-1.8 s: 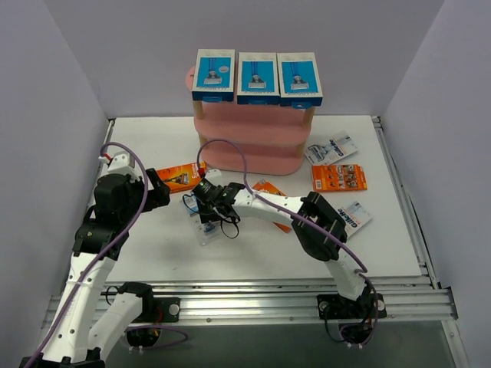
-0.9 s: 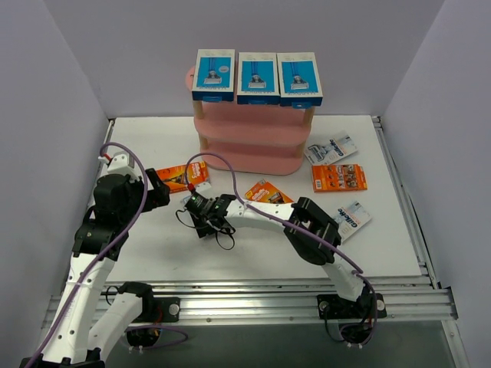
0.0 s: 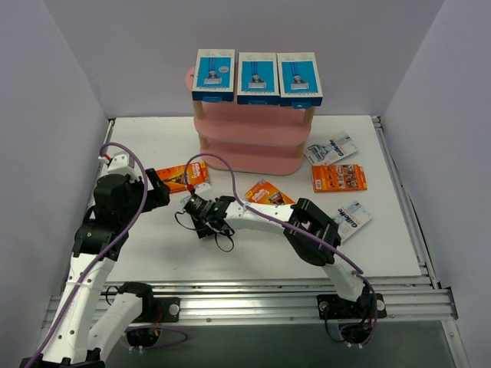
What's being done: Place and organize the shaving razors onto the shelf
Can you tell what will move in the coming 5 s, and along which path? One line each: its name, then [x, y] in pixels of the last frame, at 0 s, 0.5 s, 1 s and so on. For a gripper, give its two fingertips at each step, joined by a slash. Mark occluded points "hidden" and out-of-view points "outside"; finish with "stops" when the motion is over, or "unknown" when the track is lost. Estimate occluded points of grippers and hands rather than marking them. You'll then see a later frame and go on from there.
white and blue razor blister pack: [199, 216] [202, 213] [216, 206] [243, 183] [259, 172] [265, 171] [267, 172] [268, 173] [276, 156] [282, 141] [283, 135]
robot's right gripper: [204, 232]/[216, 227] [205, 226]/[218, 222] [217, 223]/[231, 218] [241, 197]/[256, 196] [258, 187]/[274, 186] [264, 182]/[280, 181] [266, 190]/[281, 189] [268, 187]/[283, 186] [273, 172]/[288, 171] [278, 153]/[294, 153] [277, 140]/[292, 142]

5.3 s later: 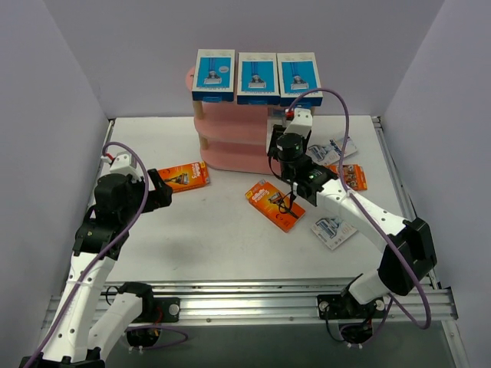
robot's right gripper: [277, 139]/[292, 140] [279, 137]/[294, 139] [279, 137]/[294, 140] [281, 136]/[300, 139] [285, 134]/[304, 138] [296, 142]/[307, 144] [295, 167]/[301, 168] [283, 174]/[287, 175] [271, 169]/[275, 169] [267, 163]/[271, 164] [267, 158]/[271, 158]

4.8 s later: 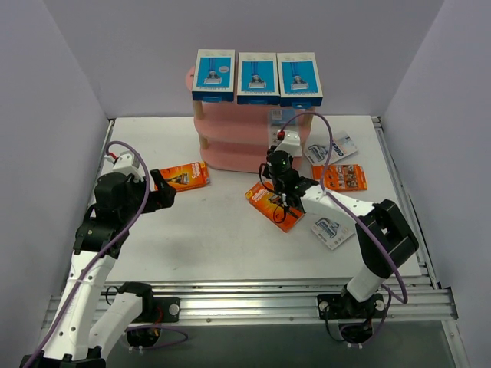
robot's right gripper: [268, 160]/[271, 161] [268, 158]/[272, 159] [270, 155]/[273, 156] [271, 154]/[274, 154] [267, 153]/[278, 155] [268, 148]/[282, 150] [276, 153]/[294, 155] [284, 187]/[300, 190] [285, 205]/[301, 209] [310, 201]/[333, 219] [349, 202]/[366, 227]

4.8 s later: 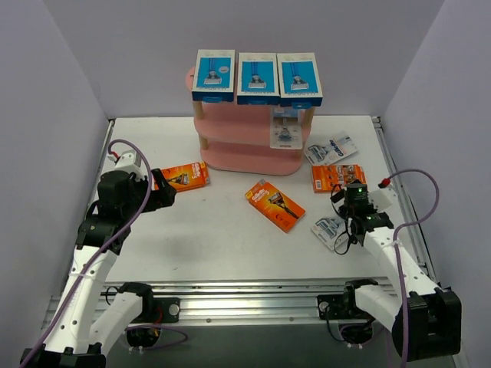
white and blue razor blister pack: [341, 225] [340, 225] [335, 222] [327, 216] [313, 212] [291, 208] [271, 206] [265, 213] [261, 220] [262, 228] [256, 233]
robot's left gripper: [150, 194]/[175, 189] [151, 194]/[176, 190] [152, 194]/[176, 190] [152, 194]/[177, 190] [154, 194]/[178, 190] [159, 193]/[183, 191] [157, 193]/[181, 191] [138, 193]/[164, 187] [122, 197]/[149, 188] [123, 197]/[150, 188] [134, 196]/[160, 189]
robot's right gripper: [340, 198]/[359, 221] [343, 210]/[358, 234] [336, 202]/[348, 221] [334, 215]/[336, 217] [331, 210]/[333, 213] [309, 200]/[311, 202] [276, 201]/[280, 202] [256, 204]/[260, 203] [251, 217]/[261, 211] [233, 221]/[253, 211] [252, 229]/[275, 224]

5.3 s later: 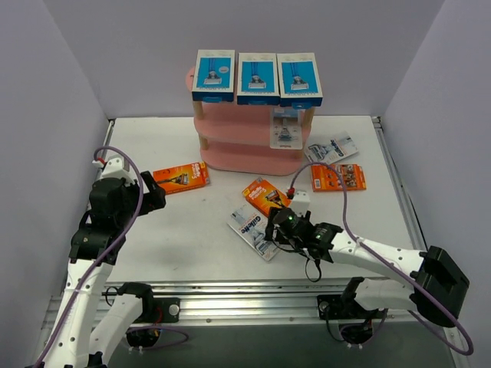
white and blue razor blister pack: [257, 232] [257, 232] [256, 232] [252, 228] [249, 225] [245, 222] [234, 228] [226, 230] [223, 230] [219, 233] [214, 240]
robot's right gripper: [267, 229]/[288, 231] [281, 230]/[296, 238] [277, 232]/[286, 238] [280, 234]/[282, 235] [279, 225]/[280, 226] [262, 213]/[264, 213] [242, 237]/[245, 235] [229, 255]/[231, 253] [221, 264]/[225, 260] [212, 269]/[223, 258] [213, 262]/[223, 256]

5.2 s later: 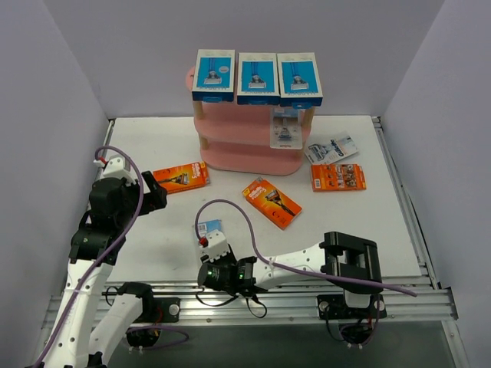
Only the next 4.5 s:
white and blue razor blister pack: [211, 243] [211, 243] [211, 243] [215, 242] [221, 229] [231, 223] [243, 202] [248, 158] [253, 150] [252, 142]
robot's left gripper: [139, 195]/[165, 189] [140, 195]/[166, 190] [141, 195]/[166, 190] [141, 195]/[166, 190] [141, 195]/[166, 190] [146, 196]/[171, 191] [169, 190]/[190, 187] [167, 191]/[189, 188] stops
robot's right gripper: [214, 270]/[224, 264] [207, 271]/[222, 264] [206, 267]/[221, 261] [209, 265]/[223, 260] [214, 249]/[229, 245] [225, 236]/[241, 233] [235, 211]/[251, 209] [242, 168]/[259, 167] [247, 156]/[263, 155] [243, 146]/[259, 146]

